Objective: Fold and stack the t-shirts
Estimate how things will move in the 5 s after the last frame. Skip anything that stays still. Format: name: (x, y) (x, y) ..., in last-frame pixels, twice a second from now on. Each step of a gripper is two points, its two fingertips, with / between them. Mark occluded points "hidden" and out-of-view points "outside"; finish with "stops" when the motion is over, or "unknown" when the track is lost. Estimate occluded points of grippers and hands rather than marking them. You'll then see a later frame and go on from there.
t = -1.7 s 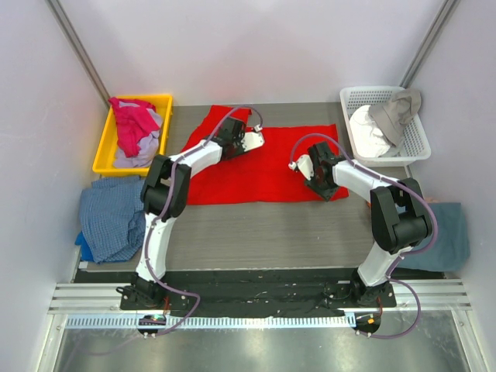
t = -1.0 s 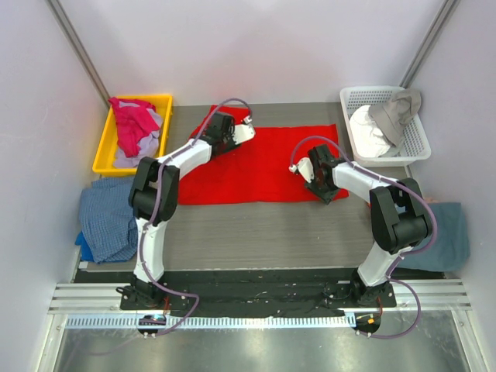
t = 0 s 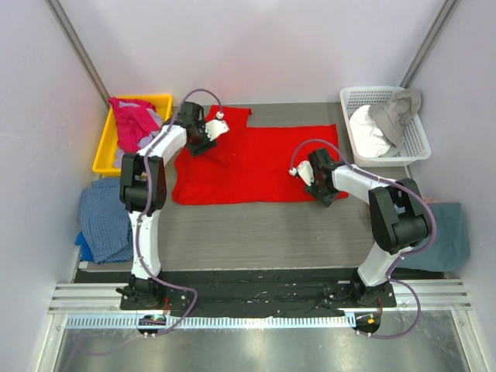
robot's left gripper: (194, 142)/(200, 154) (199, 144)/(202, 150) (202, 149)/(202, 149) (204, 146)/(204, 146) (203, 135)/(210, 146) (205, 143)/(210, 151) (207, 148)/(208, 150) (210, 149)/(210, 149) (215, 143)/(215, 143) (207, 131)/(215, 145) (196, 132)/(207, 148)

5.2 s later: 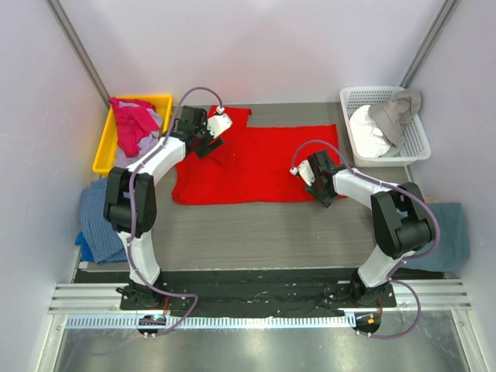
red t-shirt: (257, 162) (257, 162) (257, 161) (257, 164) (258, 175) (255, 188) (256, 199) (257, 208) stops
robot's left gripper: (193, 133)/(205, 149) (194, 163)/(205, 179) (193, 167)/(205, 184) (192, 172)/(201, 190) (189, 184)/(197, 203) (186, 196)/(193, 217) (184, 206)/(191, 228) (182, 205)/(191, 228) (189, 159)/(204, 179) (209, 125)/(224, 141) (208, 130)/(222, 142)
robot's right gripper: (328, 203)/(333, 196) (326, 181)/(336, 171) (326, 184)/(335, 175) (327, 191)/(335, 182) (328, 202)/(337, 192) (326, 218)/(333, 207) (328, 233)/(334, 221) (334, 243)/(339, 230) (324, 203)/(332, 192) (320, 180)/(331, 172) (322, 182)/(333, 175)

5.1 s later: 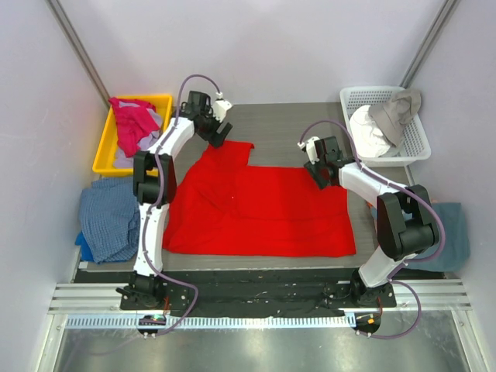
robot's left gripper: (209, 132)/(223, 144) (212, 135)/(223, 145) (212, 139)/(222, 147) (217, 143)/(217, 144) (217, 145)/(217, 145) (217, 147)/(217, 147) (217, 148)/(217, 148) (217, 149)/(217, 149) (217, 148)/(217, 149) (220, 143)/(221, 143) (210, 166)/(210, 166)
robot's right gripper: (322, 182)/(333, 175) (324, 190)/(334, 183) (323, 192)/(333, 185) (326, 196)/(335, 189) (333, 171)/(344, 166) (334, 167)/(346, 164) (333, 172)/(347, 170) (340, 170)/(340, 170) (340, 171)/(340, 171) (343, 169)/(343, 169) (343, 188)/(343, 188)

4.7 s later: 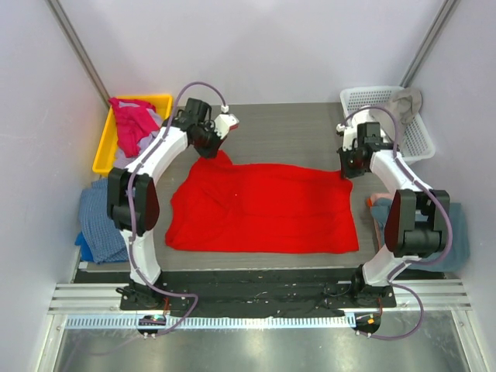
red t-shirt: (260, 208) (259, 215) (259, 219) (260, 220) stops
robot's left gripper: (215, 155)/(216, 155) (210, 172)/(210, 173) (208, 186)/(208, 186) (205, 193)/(205, 193) (204, 203)/(204, 203) (200, 211)/(200, 211) (206, 218)/(206, 218) (200, 227)/(201, 230) (203, 223)/(206, 232) (209, 207)/(213, 216) (212, 205)/(215, 211)
robot's right gripper: (343, 176)/(343, 176) (343, 195)/(343, 195) (344, 203)/(344, 203) (346, 203)/(346, 203) (346, 203)/(346, 203) (343, 209)/(348, 206) (341, 210)/(350, 206) (341, 209)/(350, 206) (341, 209)/(350, 206) (341, 213)/(350, 209) (341, 215)/(350, 211)

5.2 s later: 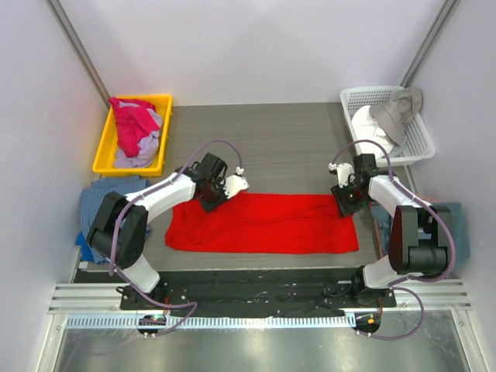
robot's left gripper: (214, 208)/(215, 209) (215, 213)/(215, 213) (223, 229)/(223, 229) (232, 236)/(232, 238) (229, 236)/(229, 240) (228, 240)/(228, 249) (225, 250)/(225, 260) (226, 247)/(226, 255) (225, 247)/(225, 247) (222, 199)/(222, 199) (218, 228)/(218, 228)

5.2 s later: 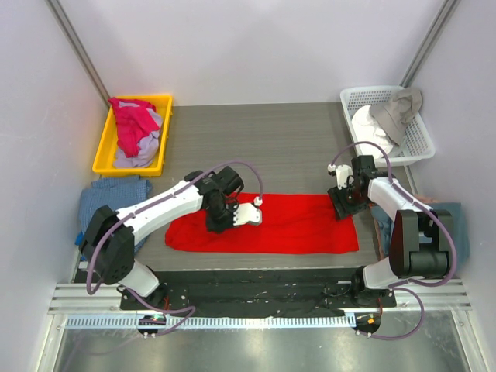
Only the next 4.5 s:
red t-shirt: (260, 223) (260, 223) (260, 223) (260, 223) (260, 223) (260, 222) (261, 218) (262, 213) (265, 207) (269, 202)
robot's left gripper: (220, 233)/(220, 233) (217, 251)/(217, 251) (219, 247)/(219, 249) (221, 238)/(221, 246) (221, 224)/(221, 234) (207, 211)/(210, 221) (206, 202)/(209, 211) (208, 189)/(211, 197) (209, 179)/(213, 187) (215, 168)/(219, 175)
robot's right gripper: (337, 218)/(349, 214) (337, 219)/(349, 214) (337, 219)/(349, 214) (337, 219)/(349, 214) (337, 218)/(349, 213) (330, 211)/(345, 203) (326, 210)/(341, 201) (321, 214)/(336, 204) (320, 226)/(332, 214) (318, 232)/(330, 219)

